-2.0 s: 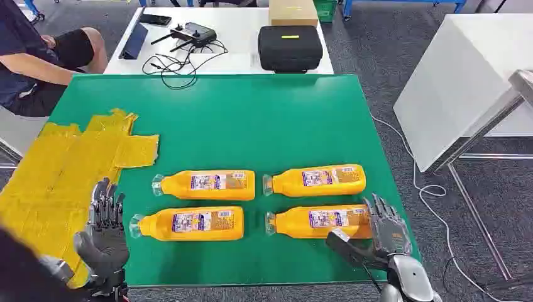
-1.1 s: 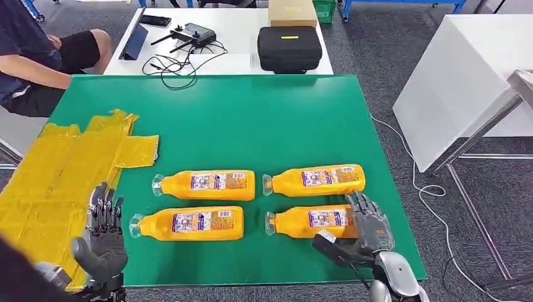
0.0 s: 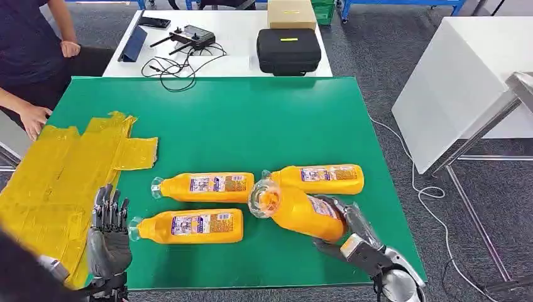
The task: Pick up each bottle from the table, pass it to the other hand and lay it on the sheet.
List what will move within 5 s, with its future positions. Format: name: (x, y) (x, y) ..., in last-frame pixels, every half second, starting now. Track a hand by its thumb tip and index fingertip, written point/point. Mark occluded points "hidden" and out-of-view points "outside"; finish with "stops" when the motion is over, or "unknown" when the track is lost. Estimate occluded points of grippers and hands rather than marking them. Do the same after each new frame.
orange detergent bottle: (301, 213) (223, 176) (182, 191) (140, 206) (138, 213) (136, 214) (47, 213) (58, 216) (62, 220) (57, 220) (60, 224)
left robot hand: (94, 234)/(102, 188) (134, 229)/(109, 183) (154, 223)/(126, 175) (174, 217)/(142, 168) (170, 220)/(145, 185) (170, 220)/(145, 189) (82, 217)/(27, 194) (73, 236)/(47, 199) (79, 237)/(55, 197) (69, 234)/(36, 191) (57, 228)/(24, 193)
right robot hand: (316, 242)/(315, 196) (250, 204)/(252, 157) (216, 217)/(215, 170) (182, 231)/(178, 184) (177, 238)/(173, 188) (179, 242)/(171, 189) (183, 249)/(184, 193) (190, 241)/(182, 193) (185, 249)/(177, 197) (181, 258)/(174, 205) (192, 253)/(183, 207)
human hand on the left: (52, 113)/(44, 132) (57, 104)/(52, 123) (72, 90)/(72, 102) (87, 75)/(93, 81) (82, 79)/(87, 86) (71, 94)/(72, 103) (56, 104)/(49, 123) (57, 102)/(52, 118) (74, 88)/(78, 97) (78, 81)/(83, 89) (75, 89)/(78, 97)
human hand on the right: (77, 46)/(78, 53) (74, 43)/(75, 51) (62, 41)/(63, 48) (49, 38)/(52, 45) (54, 38)/(56, 44) (65, 38)/(67, 46) (74, 42)/(75, 49) (74, 41)/(75, 48) (69, 38)/(70, 46) outside outside

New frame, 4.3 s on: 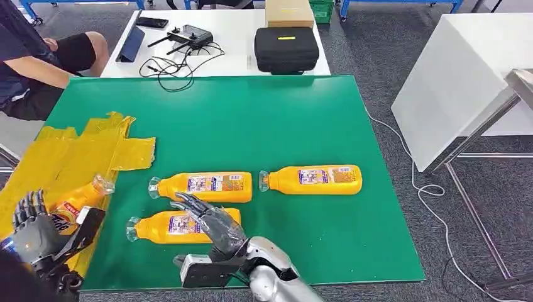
orange detergent bottle: (55, 219) (59, 222) (63, 226) (67, 230) (86, 248) (90, 252) stops
orange detergent bottle: (189, 224) (189, 224) (190, 223) (190, 223) (189, 221) (189, 221) (189, 221) (186, 215) (181, 202) (183, 180) (163, 161)
left robot hand: (73, 236)/(41, 190) (62, 231)/(29, 192) (50, 225)/(17, 194) (38, 219)/(6, 195) (39, 212)/(11, 185) (38, 208)/(12, 181) (37, 205)/(12, 178) (29, 217)/(5, 190) outside (4, 246)/(0, 185) (87, 219)/(59, 165)
right robot hand: (177, 260)/(171, 204) (188, 255)/(179, 206) (199, 250)/(188, 209) (210, 244)/(197, 212) (208, 240)/(195, 208) (208, 239)/(195, 207) (208, 239)/(196, 207) (201, 235)/(196, 201) (202, 230)/(199, 189) (206, 214)/(205, 168) (194, 200)/(192, 149)
human hand on the left: (80, 78)/(85, 86) (76, 86)/(80, 94) (72, 93)/(76, 102) (68, 101)/(71, 110) (67, 103)/(69, 112) (68, 102)/(70, 111) (69, 100)/(72, 109) (68, 99)/(70, 108) (67, 98)/(69, 107) (67, 88)/(69, 98) (72, 141)/(79, 133)

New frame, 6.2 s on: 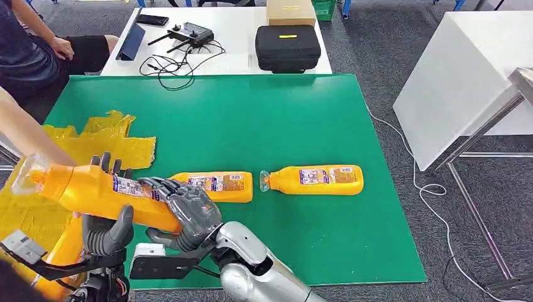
orange detergent bottle: (65, 249) (46, 175) (80, 83) (90, 50) (101, 52) (106, 53) stops
orange detergent bottle: (103, 196) (114, 197) (106, 185) (87, 176) (107, 180) (92, 190) (75, 198) (69, 201) (69, 201) (61, 178) (48, 140)
left robot hand: (128, 207)/(95, 157) (134, 205)/(107, 162) (129, 190)/(89, 165) (113, 179)/(66, 166) (127, 189)/(109, 158) (117, 197)/(103, 158) (100, 201)/(82, 162) (77, 182)/(49, 154) (58, 153)/(26, 124) (51, 148)/(21, 108) (48, 155)/(21, 109)
right robot hand: (148, 233)/(138, 179) (152, 237)/(138, 183) (173, 228)/(164, 171) (197, 221)/(205, 166) (205, 220)/(210, 171) (207, 222)/(211, 176) (207, 223)/(210, 177) (208, 217)/(213, 169) (214, 201)/(221, 158) (219, 196)/(225, 158) (220, 199)/(224, 165)
human hand on the left: (73, 192)/(85, 194) (54, 131)/(73, 131) (60, 65)/(70, 57) (67, 36)/(70, 22) (81, 40)/(87, 21) (72, 81)/(81, 67) (73, 109)/(88, 100) (74, 119)/(90, 112) (62, 147)/(78, 141) (53, 157)/(69, 147) (51, 142)/(66, 127)
human hand on the right: (69, 43)/(72, 55) (67, 41)/(67, 51) (63, 40)/(63, 47) (63, 42)/(63, 49) (65, 44)/(65, 51) (67, 43)/(67, 53) (68, 42)/(68, 53) stops

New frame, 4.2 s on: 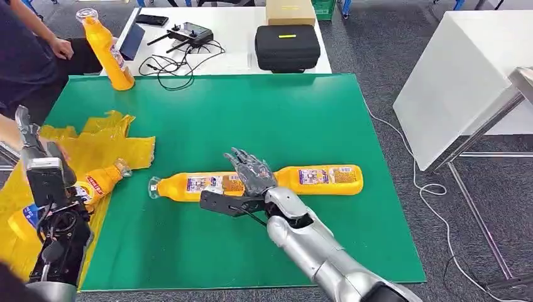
orange detergent bottle: (69, 201) (56, 163) (46, 119) (64, 77) (90, 71) stops
orange detergent bottle: (205, 186) (205, 186) (204, 186) (203, 191) (203, 196) (205, 195) (202, 159) (191, 137) (180, 141) (167, 146) (149, 153)
left robot hand: (52, 143)/(22, 108) (50, 151)/(21, 109) (44, 161)/(17, 112) (35, 175)/(5, 120) (33, 175)/(6, 115) (33, 170)/(12, 108) (46, 163)/(23, 118) (75, 163)/(51, 129) (110, 169)/(91, 133) (138, 173)/(122, 138) (136, 172)/(113, 143)
right robot hand: (218, 194)/(225, 154) (220, 197)/(224, 161) (222, 202)/(225, 168) (227, 211)/(229, 176) (230, 214)/(232, 181) (232, 212)/(234, 182) (232, 184)/(235, 151) (225, 169)/(229, 133) (217, 174)/(220, 137) (207, 179)/(210, 142) (194, 190)/(195, 152)
human hand on the left: (55, 165)/(70, 159) (52, 151)/(68, 139) (47, 125)/(62, 117) (56, 79)/(70, 94) (73, 71)/(82, 83) (63, 81)/(66, 90) (71, 91)/(73, 99) (71, 89)/(74, 97) (70, 90)/(72, 99) (68, 92)/(71, 101) (67, 94)/(69, 102)
human hand on the right: (70, 43)/(72, 55) (70, 43)/(71, 56) (70, 43)/(71, 55) (68, 43)/(69, 54) (66, 43)/(66, 54) (61, 38)/(62, 48) outside outside outside outside outside

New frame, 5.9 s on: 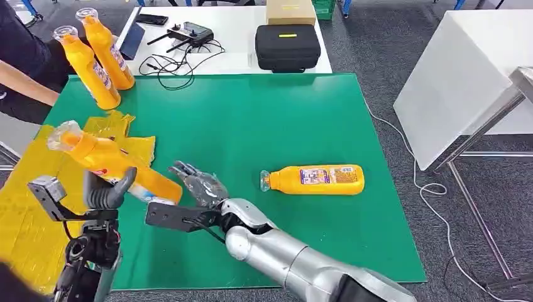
orange detergent bottle: (117, 166) (64, 158) (81, 194) (82, 206) (81, 207) (81, 207) (78, 198) (63, 168) (42, 96) (48, 59) (65, 57)
left robot hand: (133, 169)/(98, 153) (92, 165)/(55, 133) (105, 200)/(93, 163) (106, 204)/(99, 166) (93, 196)/(80, 164) (79, 184)/(53, 150) (81, 185)/(55, 147) (80, 185)/(55, 144) (72, 190)/(47, 150) (61, 197)/(35, 159) (52, 204)/(23, 166)
right robot hand: (171, 210)/(170, 169) (205, 150)/(213, 108) (219, 146)/(224, 106) (227, 163)/(231, 122) (260, 186)/(266, 144) (286, 185)/(301, 148) (300, 190)/(311, 157) (309, 192)/(319, 160) stops
human hand on the left: (66, 97)/(67, 106) (70, 89)/(72, 97) (70, 88)/(72, 97) (70, 91)/(71, 101) (60, 107)/(63, 113) (39, 171)/(65, 153) (39, 174)/(61, 162) (39, 155)/(35, 164) (49, 105)/(50, 121) (61, 86)/(65, 99) (69, 87)/(63, 100)

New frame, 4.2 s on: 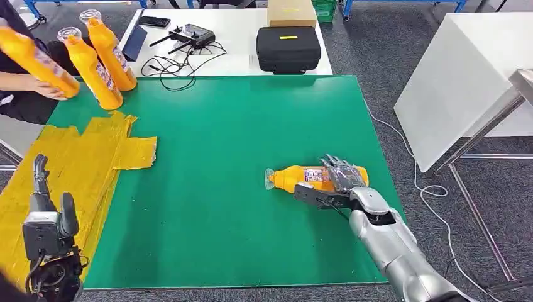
orange detergent bottle: (35, 60) (56, 58) (65, 57) stops
orange detergent bottle: (318, 180) (318, 180) (318, 181) (317, 181) (305, 176) (232, 145) (183, 136) (152, 154) (135, 175) (132, 178) (122, 165)
left robot hand: (67, 194)/(42, 155) (57, 200)/(30, 162) (48, 206)/(18, 169) (41, 210)/(14, 173) (46, 209)/(45, 169) (99, 190)/(103, 154) (149, 171)/(134, 140) (158, 164)/(140, 122) (148, 181)/(132, 130) (147, 184)/(135, 150) (150, 164)/(100, 154)
right robot hand: (310, 191)/(321, 159) (310, 191)/(321, 159) (316, 192)/(325, 160) (324, 194)/(330, 163) (319, 191)/(321, 163) (259, 169)/(257, 131) (217, 168)/(217, 124) (185, 190)/(190, 146) (168, 214)/(172, 169) (167, 219)/(169, 173) (171, 200)/(175, 151)
human hand on the left: (55, 87)/(67, 98) (65, 86)/(64, 100) stops

